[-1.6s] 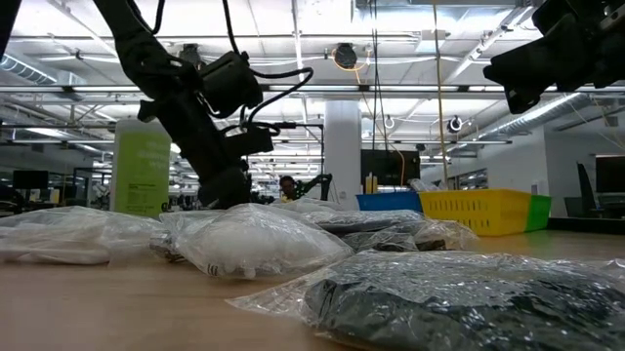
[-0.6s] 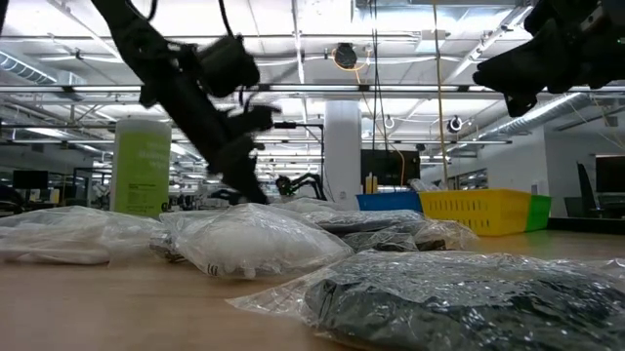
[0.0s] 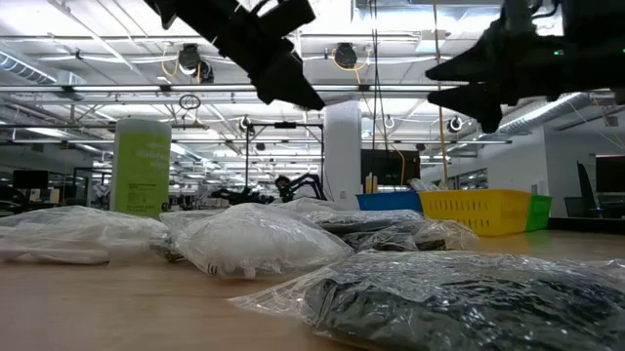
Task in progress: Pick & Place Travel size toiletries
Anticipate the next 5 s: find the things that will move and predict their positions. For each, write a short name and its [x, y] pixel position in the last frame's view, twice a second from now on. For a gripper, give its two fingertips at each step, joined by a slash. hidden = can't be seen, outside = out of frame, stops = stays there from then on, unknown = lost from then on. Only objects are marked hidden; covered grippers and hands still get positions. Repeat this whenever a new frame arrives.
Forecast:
small clear toiletry bottle: [323, 103] [327, 97] [331, 90] [347, 87] [377, 93] [454, 132] [516, 163] hidden hidden hidden hidden
robot's left gripper: [320, 101]/[321, 103] [323, 89]/[324, 92] [323, 85]/[323, 88] [324, 81]/[325, 85] [314, 48]/[318, 51] [300, 75]/[305, 76] [304, 79]/[309, 79] [301, 82]/[306, 83] [271, 148]/[276, 146] [264, 209]/[271, 222] [260, 232]/[265, 239]
robot's right gripper: [425, 75]/[426, 97] [360, 65]/[363, 91] [337, 68]/[340, 90] [339, 77]/[339, 79] [394, 83]/[395, 84] [508, 137]/[509, 137] [520, 156]/[526, 154] [484, 144]/[498, 142] [419, 68]/[423, 80] [425, 98]/[429, 109] [425, 96]/[427, 108]

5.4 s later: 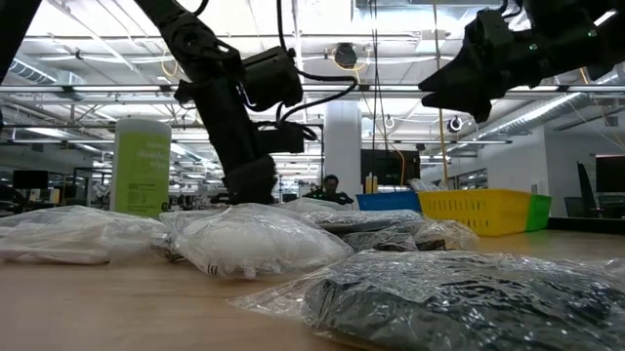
small white toiletry tube: hidden [334, 102] [331, 102] [330, 100] [331, 99] [331, 98] [364, 130] [489, 164] hidden hidden hidden
robot's left gripper: [271, 227]/[272, 228] [342, 103]/[342, 105] [340, 99]/[340, 102] [342, 95]/[342, 97] [343, 92]/[343, 95] [343, 90]/[344, 95] [323, 18]/[330, 12] [276, 94]/[285, 88] [273, 105]/[283, 100] [263, 128]/[270, 124] [243, 209]/[240, 213]
robot's right gripper: [421, 86]/[423, 100] [389, 84]/[391, 103] [360, 78]/[362, 101] [347, 84]/[351, 104] [348, 88]/[351, 107] [348, 92]/[349, 97] [380, 123]/[383, 126] [504, 153]/[508, 151] [515, 177]/[529, 171] [470, 168]/[490, 165] [410, 89]/[417, 105]

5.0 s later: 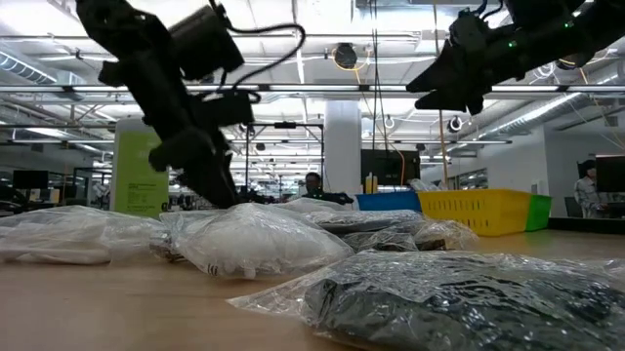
small dark toiletry bottle: hidden hidden hidden [329, 98] [329, 97] [336, 105] [348, 120] [384, 134] [481, 156] [509, 178] [507, 179]
robot's left gripper: [243, 209]/[240, 213] [231, 231]/[232, 238] [224, 242]/[224, 242] [326, 115]/[326, 114] [334, 95]/[334, 95] [333, 96]/[334, 95] [333, 96]/[334, 95] [295, 65]/[299, 62] [241, 149]/[246, 149] [245, 147]/[250, 147] [245, 147]/[250, 147]
robot's right gripper: [410, 89]/[417, 105] [413, 89]/[418, 105] [413, 91]/[418, 107] [375, 66]/[371, 84] [357, 74]/[354, 93] [343, 79]/[342, 90] [343, 93]/[343, 94] [392, 124]/[392, 124] [507, 151]/[508, 150] [512, 171]/[515, 169] [504, 167]/[521, 161]

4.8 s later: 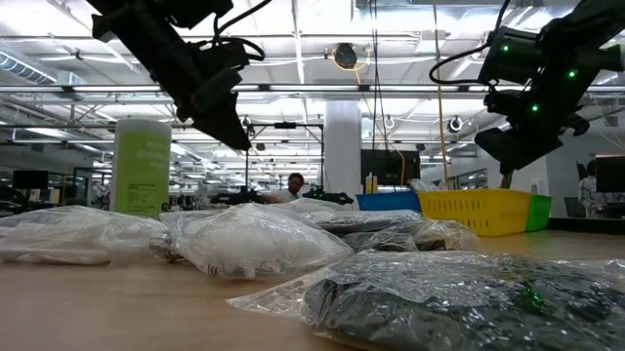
small translucent toiletry bottle: hidden hidden hidden hidden hidden hidden [309, 110] [311, 107] [311, 106] [340, 119] [444, 149]
robot's left gripper: [245, 147]/[251, 147] [233, 162]/[236, 160] [216, 198]/[217, 198] [208, 239]/[210, 243] [212, 238]/[213, 239] [276, 157]/[276, 159] [313, 106]/[313, 107] [313, 106]/[313, 108] [313, 106]/[313, 108] [320, 43]/[322, 40] [270, 119]/[275, 119]
robot's right gripper: [508, 170]/[518, 166] [471, 158]/[489, 154] [410, 99]/[418, 109] [409, 87]/[413, 100] [410, 89]/[413, 102] [390, 96]/[395, 114] [360, 90]/[364, 115] [328, 86]/[333, 111] [331, 101]/[332, 105] [350, 114]/[352, 117] [467, 138]/[470, 137]

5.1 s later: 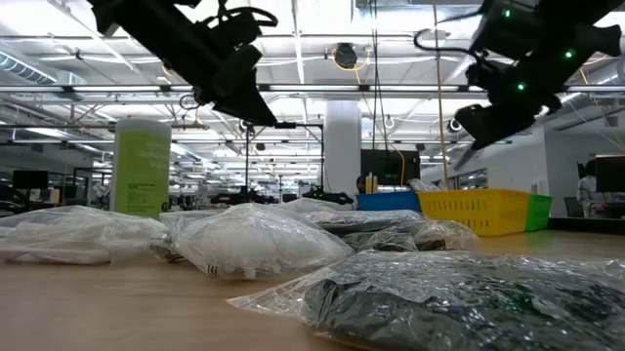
small translucent toiletry bottle: [468, 155] [509, 189] hidden hidden hidden hidden hidden hidden hidden hidden hidden
robot's left gripper: [271, 120]/[276, 120] [283, 118]/[287, 116] [263, 143]/[266, 141] [207, 187]/[215, 180] [171, 247]/[179, 251] [163, 234]/[165, 236] [168, 235]/[162, 241] [173, 236]/[172, 237] [175, 234]/[176, 238] [189, 232]/[195, 237] [207, 249]/[207, 250]
robot's right gripper: [481, 145]/[484, 144] [500, 162]/[511, 158] [452, 147]/[467, 144] [403, 103]/[412, 109] [399, 97]/[404, 106] [403, 86]/[400, 99] [408, 98]/[405, 109] stops

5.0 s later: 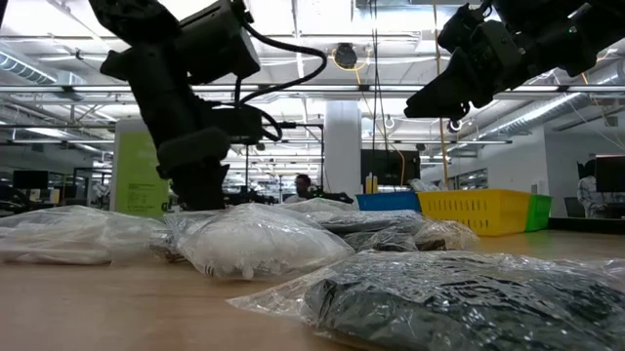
dark toiletry bottle with clear cap: hidden [252, 117] [324, 45] [334, 59] [334, 59] [364, 97] [459, 130] hidden hidden hidden hidden
robot's left gripper: [207, 249]/[207, 250] [263, 115]/[263, 115] [329, 46]/[329, 45] [342, 53]/[342, 53] [343, 51]/[343, 51] [341, 47]/[343, 28] [271, 143]/[281, 143] [271, 151]/[281, 152] [268, 159]/[275, 156] [241, 193]/[237, 192] [242, 265]/[243, 276]
robot's right gripper: [409, 102]/[406, 112] [392, 76]/[390, 88] [356, 37]/[356, 50] [343, 29]/[343, 42] [343, 39]/[343, 40] [356, 84]/[356, 84] [474, 128]/[475, 128] [497, 159]/[502, 158] [463, 148]/[477, 145] [412, 73]/[417, 84] [412, 68]/[415, 79]

